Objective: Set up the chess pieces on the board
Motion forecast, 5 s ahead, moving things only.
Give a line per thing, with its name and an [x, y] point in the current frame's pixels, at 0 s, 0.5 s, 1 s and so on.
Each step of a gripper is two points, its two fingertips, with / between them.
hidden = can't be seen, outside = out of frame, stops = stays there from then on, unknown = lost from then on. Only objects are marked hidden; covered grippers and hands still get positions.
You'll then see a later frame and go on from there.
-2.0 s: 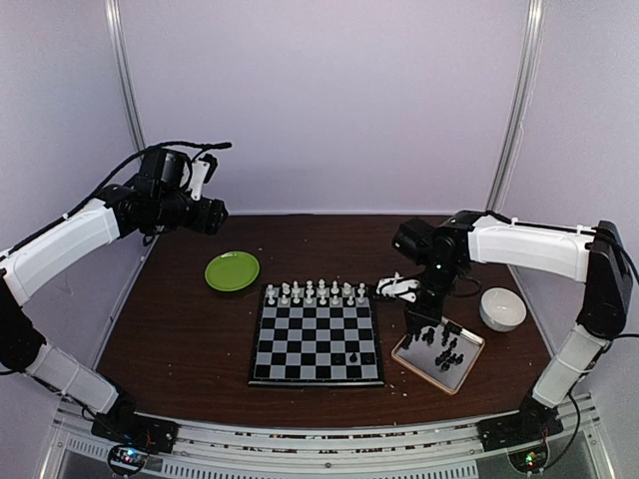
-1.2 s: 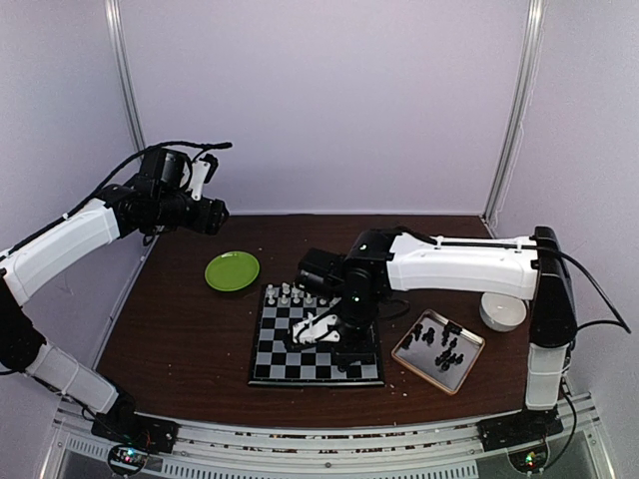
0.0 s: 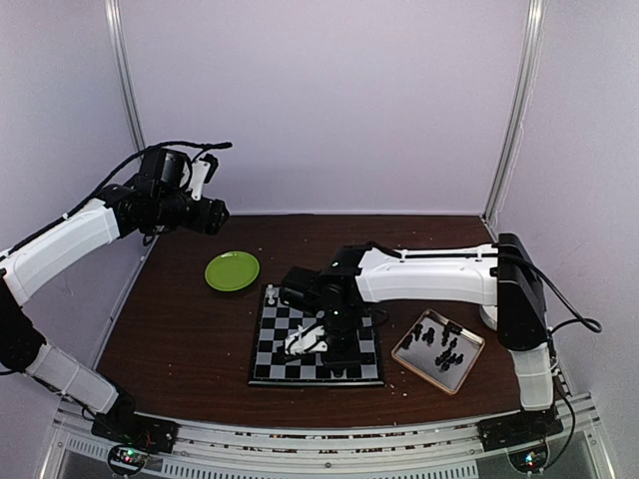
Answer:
robot's right gripper: [337, 370]/[337, 367] [338, 368]/[338, 365] [338, 366]/[338, 364] [337, 367]/[337, 364] [338, 369]/[338, 363] [339, 370]/[339, 364] [339, 371]/[338, 362] [373, 321]/[373, 309] [445, 333]/[448, 324] [456, 345]/[460, 336] [454, 344]/[458, 335]

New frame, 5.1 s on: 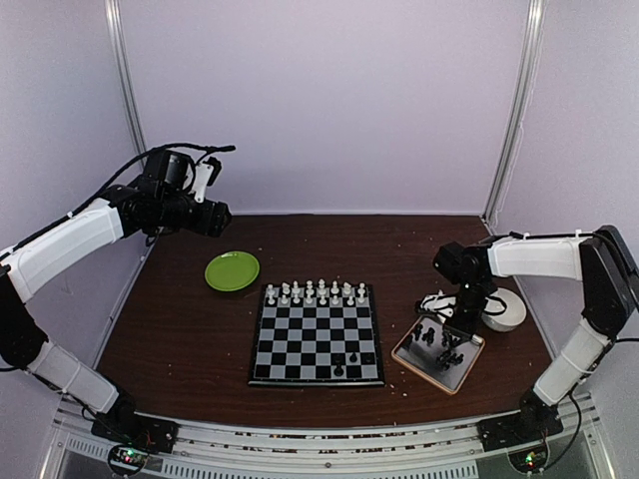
black chess pawn: [453, 343] [453, 343] [431, 325] [407, 312] [375, 329] [343, 346] [322, 358] stops
robot's left gripper: [203, 211]/[230, 219] [203, 211]/[230, 219] [204, 211]/[230, 219] [204, 211]/[231, 220] [205, 212]/[231, 220] [205, 212]/[231, 220] [205, 212]/[231, 220] [205, 212]/[231, 220] [205, 212]/[231, 220] [205, 212]/[232, 220] [264, 227]/[285, 245]
robot's right gripper: [453, 344]/[457, 335] [453, 340]/[454, 338] [452, 315]/[453, 313] [400, 315]/[401, 313] [341, 336]/[341, 334] [324, 355]/[324, 352] [322, 360]/[322, 358] [323, 359]/[323, 357] [323, 359]/[323, 352] [334, 335]/[333, 323] [440, 317]/[444, 308]

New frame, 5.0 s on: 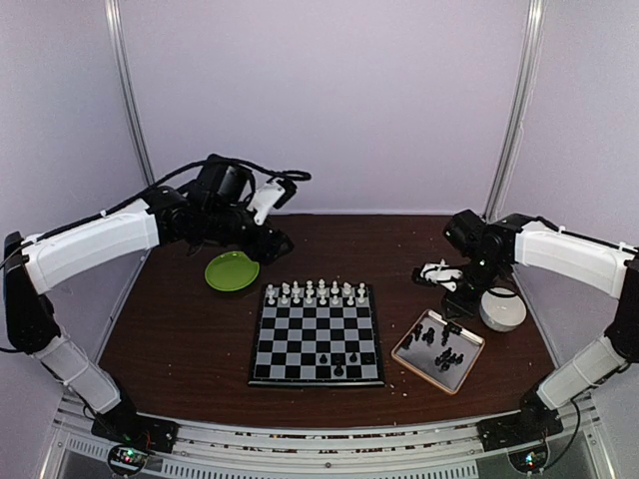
black chess pawn: [430, 340] [430, 340] [430, 340] [430, 340] [429, 336] [412, 321] [347, 336] [332, 342] stops
robot's left gripper: [271, 230]/[292, 249] [340, 274]/[359, 297] [313, 272]/[340, 291] [313, 271]/[339, 291] [313, 272]/[339, 291] [294, 273]/[322, 291] [235, 271]/[266, 278] [228, 276]/[259, 280] [230, 279]/[261, 283] [255, 275]/[285, 286] [314, 297]/[331, 309]
robot's right gripper: [444, 319]/[448, 310] [446, 331]/[449, 322] [431, 341]/[433, 333] [430, 341]/[432, 334] [430, 338]/[431, 336] [416, 317]/[416, 314] [346, 331]/[346, 328] [331, 341]/[331, 338] [333, 345]/[333, 338] [359, 313]/[360, 304] [418, 288]/[422, 278]

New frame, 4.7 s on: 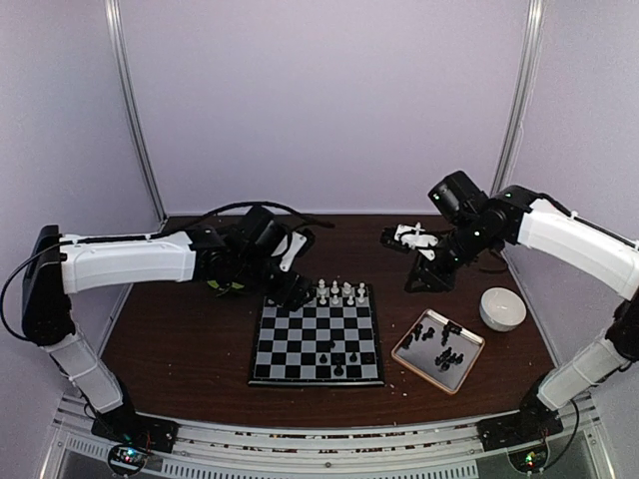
black chess pawn: [332, 344] [332, 344] [332, 344] [332, 344] [328, 339] [304, 335] [307, 346] [309, 353] stops
robot's left gripper: [287, 283]/[312, 298] [326, 314]/[340, 326] [329, 332]/[339, 341] [330, 337]/[336, 343] [330, 337]/[331, 338] [310, 330]/[312, 332] [310, 345]/[311, 347] [312, 351]/[313, 352] stops
robot's right gripper: [406, 290]/[409, 280] [414, 282]/[419, 272] [413, 283]/[417, 274] [412, 286]/[416, 277] [412, 288]/[416, 279] [411, 291]/[415, 282] [411, 293]/[415, 284] stops

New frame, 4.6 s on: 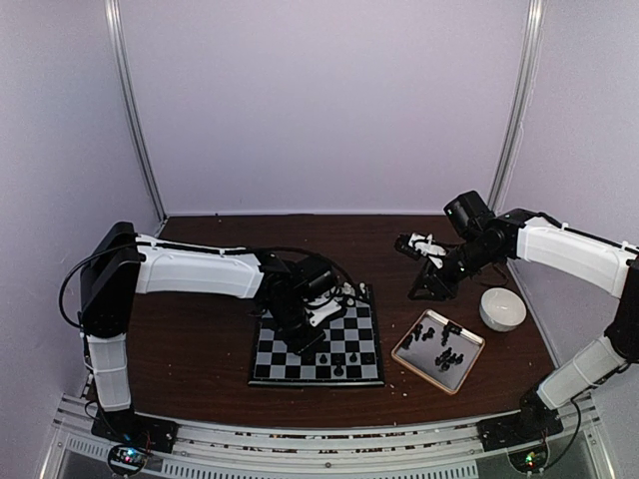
robot's left gripper: [310, 353]/[312, 355] [310, 354]/[312, 355] [306, 355]/[310, 360] [301, 349]/[310, 359] [327, 296]/[340, 308] [356, 274]/[371, 284] [353, 283]/[367, 292] stops
robot's right gripper: [410, 297]/[414, 287] [409, 298]/[413, 289] [409, 299]/[412, 289] [408, 299]/[412, 290] [420, 298]/[424, 288] [465, 328]/[469, 320] [468, 349]/[469, 338] [463, 359]/[464, 349] [459, 359]/[460, 351] [460, 357]/[460, 355] [465, 354]/[465, 352]

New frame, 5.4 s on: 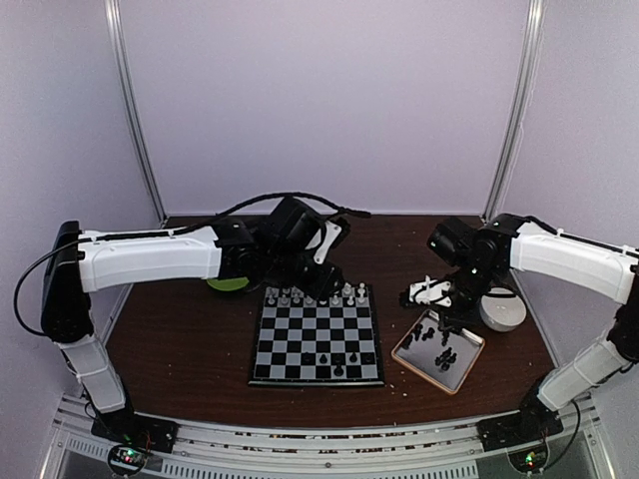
black chess pawn: [442, 328] [361, 317] [333, 330] [323, 343] [323, 344] [323, 344] [323, 344] [323, 344] [323, 344] [290, 334] [283, 350]
robot's left gripper: [326, 276]/[342, 284] [256, 274]/[274, 279] [236, 271]/[254, 275] [235, 274]/[254, 278] [252, 278]/[270, 284] [318, 305]/[331, 315] [323, 332]/[332, 341] [322, 336]/[327, 341] [323, 338]/[325, 341] [300, 326]/[301, 327] [291, 348]/[292, 349]
robot's right gripper: [442, 327]/[442, 325] [360, 316]/[360, 314] [321, 339]/[321, 336] [324, 344]/[324, 338] [348, 332]/[348, 322] [425, 306]/[430, 295] [416, 304]/[421, 293] stops

